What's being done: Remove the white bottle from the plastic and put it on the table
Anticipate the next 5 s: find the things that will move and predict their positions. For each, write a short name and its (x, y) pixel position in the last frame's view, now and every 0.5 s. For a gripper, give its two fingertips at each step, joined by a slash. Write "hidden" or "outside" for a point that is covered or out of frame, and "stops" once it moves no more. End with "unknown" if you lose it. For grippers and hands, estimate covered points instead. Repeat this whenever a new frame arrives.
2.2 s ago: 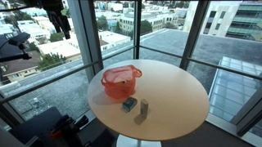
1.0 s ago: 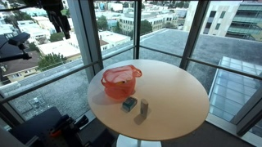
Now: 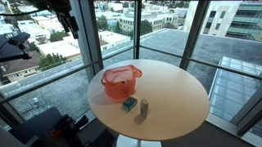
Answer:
gripper: (76, 39)/(68, 33) (83, 41)/(76, 35) (99, 46)/(93, 39) (110, 54)/(105, 46) (113, 57)/(107, 49) (118, 60)/(112, 52) (127, 60)/(120, 53) (129, 65)/(122, 59) (129, 68)/(122, 61) (127, 76)/(121, 69) (126, 80)/(119, 73)

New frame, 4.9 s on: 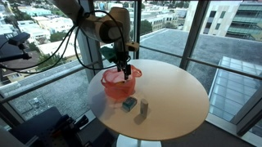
gripper: (126, 80)/(120, 72) (125, 80)/(118, 73) (125, 81)/(118, 74) (126, 81)/(119, 74) (128, 81)/(121, 74) (127, 79)/(121, 73) (127, 81)/(121, 75) (128, 82)/(122, 76) (128, 83)/(122, 76) (128, 83)/(122, 77) (131, 85)/(125, 78)

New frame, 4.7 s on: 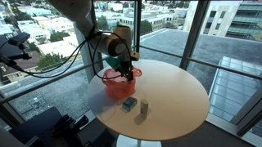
white bottle: (126, 86) (127, 85) (128, 85) (128, 84) (129, 83) (130, 80) (131, 75) (135, 69) (140, 65) (147, 65) (151, 72)
red plastic bag: (121, 82) (121, 82) (122, 82) (122, 82) (123, 82) (125, 82) (126, 82) stops
gripper: (129, 84)/(123, 77) (132, 85)/(126, 78) (132, 83)/(126, 77) (133, 84)/(127, 78) (132, 82)/(129, 79) (133, 78)/(130, 75) (133, 73)/(131, 70) (136, 66)/(133, 64) (142, 61)/(140, 58) (149, 62)/(147, 59) (153, 69)/(151, 66)

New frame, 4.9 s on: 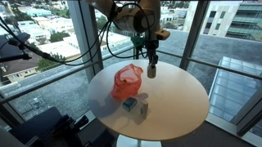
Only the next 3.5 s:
white bottle: (151, 71) (150, 80) (147, 88) (145, 95) stops
gripper: (153, 68)/(151, 64) (151, 78)/(150, 74) (148, 86)/(147, 82) (147, 94)/(145, 90) (147, 96)/(145, 88) (146, 90)/(142, 82) (142, 84)/(136, 77) (142, 75)/(135, 69)

